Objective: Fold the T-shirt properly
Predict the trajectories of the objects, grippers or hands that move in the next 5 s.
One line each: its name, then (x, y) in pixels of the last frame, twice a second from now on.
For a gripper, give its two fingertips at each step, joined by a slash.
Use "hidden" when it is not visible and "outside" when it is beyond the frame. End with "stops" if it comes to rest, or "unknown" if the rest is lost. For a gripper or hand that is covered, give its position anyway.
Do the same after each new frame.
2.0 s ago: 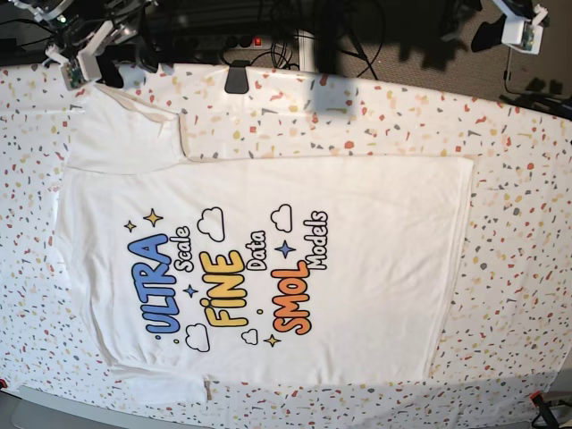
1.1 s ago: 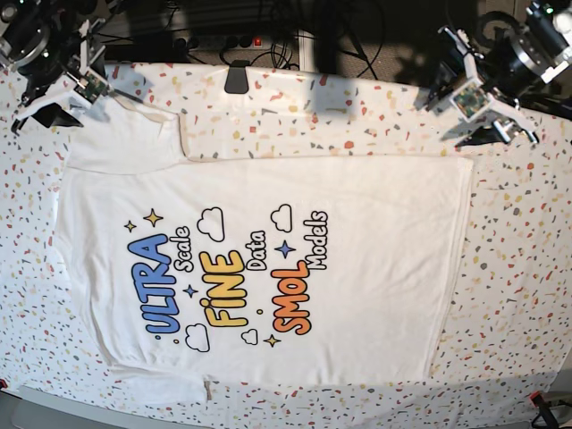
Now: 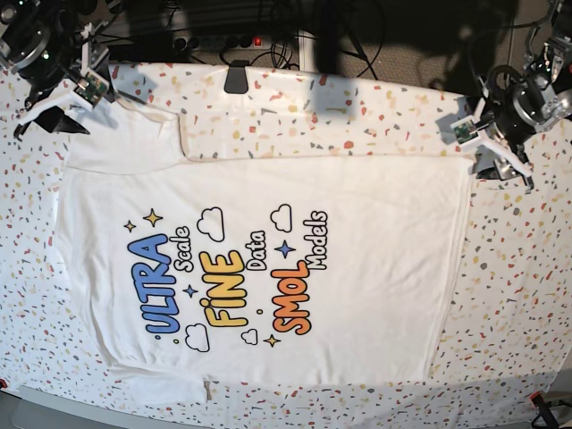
robot's left gripper: (481, 177)/(468, 146) (462, 178)/(454, 148) (462, 185)/(454, 155) (456, 188)/(447, 158) (444, 186)/(440, 160) (453, 181)/(448, 157) (440, 163)/(440, 162) (436, 170)/(436, 170) stops
robot's right gripper: (119, 93)/(99, 125) (117, 97)/(96, 128) (115, 96)/(95, 127) (113, 96)/(93, 127) (113, 96)/(93, 127) (113, 96)/(92, 127) (112, 97)/(92, 128) (110, 88)/(92, 118) (123, 95)/(107, 122) (151, 90)/(134, 120) (138, 84)/(122, 112)

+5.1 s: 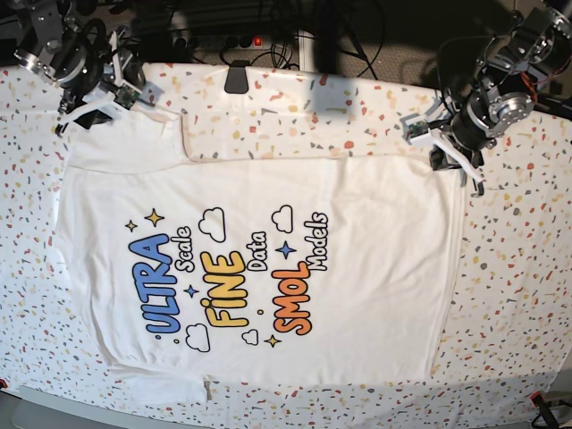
robot's left gripper: (436, 171)/(436, 170) (436, 171)/(436, 170) (436, 171)/(436, 170) (436, 171)/(436, 170) (434, 170)/(434, 169) (434, 170)/(434, 169) (434, 170)/(434, 169) (434, 170)/(434, 169) (434, 170)/(434, 169) (437, 172)/(436, 171) (443, 184)/(443, 183)
robot's right gripper: (134, 86)/(118, 114) (123, 87)/(108, 114) (123, 95)/(113, 112) (143, 89)/(128, 115) (139, 83)/(123, 108) (114, 97)/(99, 122) (138, 84)/(126, 108) (137, 87)/(133, 96) (140, 89)/(139, 90) (123, 115)/(122, 116) (117, 150)/(116, 151)

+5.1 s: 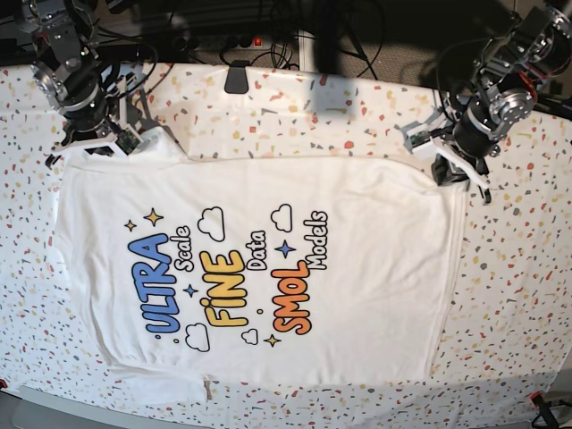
white printed T-shirt: (253, 265) (252, 270) (252, 274) (252, 281) (251, 289) (250, 292) (250, 294) stops
robot's left gripper: (442, 186)/(441, 185) (441, 215)/(441, 215) (422, 240)/(422, 239) (431, 240)/(430, 239) (426, 271)/(425, 270) (428, 280)/(427, 279) (437, 287)/(436, 286) (441, 284)/(441, 283) (435, 287)/(435, 286) (439, 278)/(438, 277) (437, 279)/(437, 278)
robot's right gripper: (117, 151)/(116, 152) (120, 176)/(119, 177) (127, 210)/(126, 211) (123, 234)/(121, 235) (124, 262)/(122, 262) (128, 283)/(126, 284) (149, 288)/(148, 288) (127, 288)/(125, 289) (127, 287)/(126, 288) (141, 287)/(139, 288) (146, 297)/(144, 298)

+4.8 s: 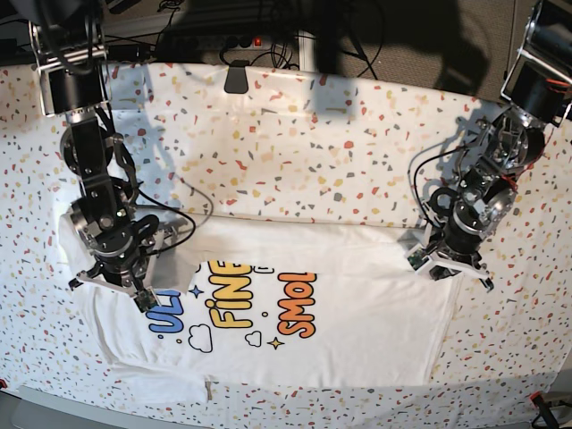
robot's left gripper: (438, 279)/(437, 278) (438, 279)/(437, 278) (443, 295)/(442, 295) (447, 298)/(446, 298) (443, 300)/(442, 300) (437, 301)/(436, 300) (437, 302)/(437, 301) (450, 316)/(439, 301) (422, 288)/(413, 270) (409, 251)/(400, 232) (411, 251)/(402, 232)
robot's right gripper: (145, 289)/(144, 290) (144, 309)/(142, 310) (140, 291)/(138, 292) (132, 319)/(131, 319) (134, 320)/(132, 320) (151, 322)/(122, 341) (151, 320)/(121, 340) (174, 285)/(153, 305) (149, 274)/(128, 297) (153, 186)/(137, 216) (150, 223)/(131, 251)

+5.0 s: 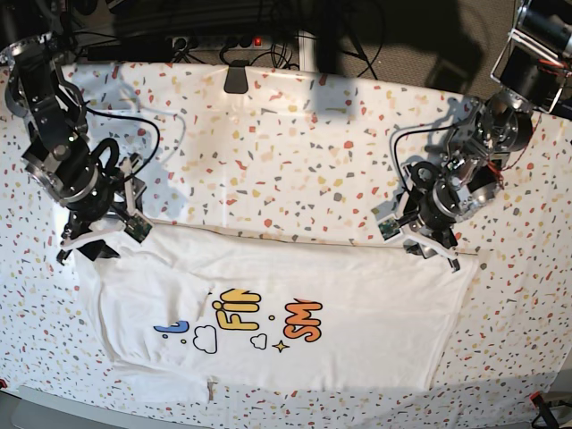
white printed T-shirt: (251, 308) (251, 308) (251, 308) (251, 308) (251, 308) (251, 308) (252, 308) (254, 308) (254, 298) (252, 266) (251, 236)
robot's left gripper: (411, 251)/(402, 232) (432, 271)/(424, 252) (415, 261)/(411, 242) (415, 253)/(415, 252) (414, 252)/(414, 252) (412, 251)/(412, 250) (413, 251)/(413, 251) (422, 249)/(422, 248) (419, 240)/(419, 239) (412, 204)/(412, 203) (430, 149)/(429, 148)
robot's right gripper: (150, 223)/(131, 251) (143, 197)/(132, 227) (142, 193)/(131, 223) (142, 197)/(130, 226) (122, 219)/(109, 246) (127, 206)/(122, 225) (146, 219)/(145, 222) (137, 224)/(137, 225) (124, 215)/(123, 216) (94, 174)/(93, 175) (99, 146)/(98, 147)

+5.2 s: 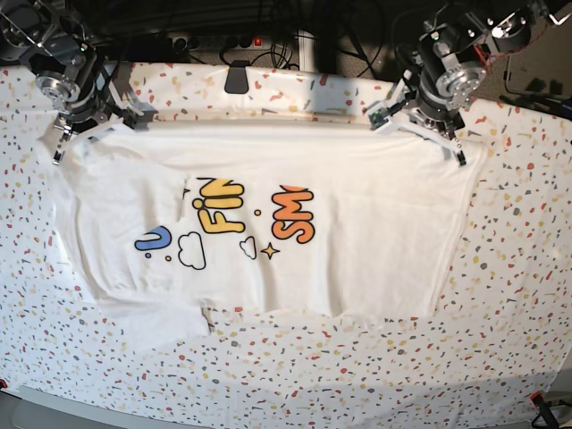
white printed T-shirt: (251, 224) (248, 215) (247, 211) (247, 209) (246, 206) (247, 203) stops
robot's left gripper: (427, 139)/(426, 139) (424, 131)/(424, 130) (424, 129)/(424, 128) (426, 127)/(426, 126) (420, 118)/(419, 117) (423, 114)/(422, 113) (423, 120)/(419, 112) (429, 114)/(421, 100) (427, 173)/(415, 158) (435, 262)/(420, 247) (425, 308)/(407, 293)
robot's right gripper: (96, 134)/(96, 135) (92, 110)/(91, 111) (91, 110)/(91, 111) (93, 104)/(92, 105) (91, 106)/(90, 107) (95, 105)/(95, 107) (96, 91)/(88, 110) (129, 82)/(121, 102) (135, 105)/(125, 126) (149, 190)/(134, 209) (160, 218)/(144, 238)

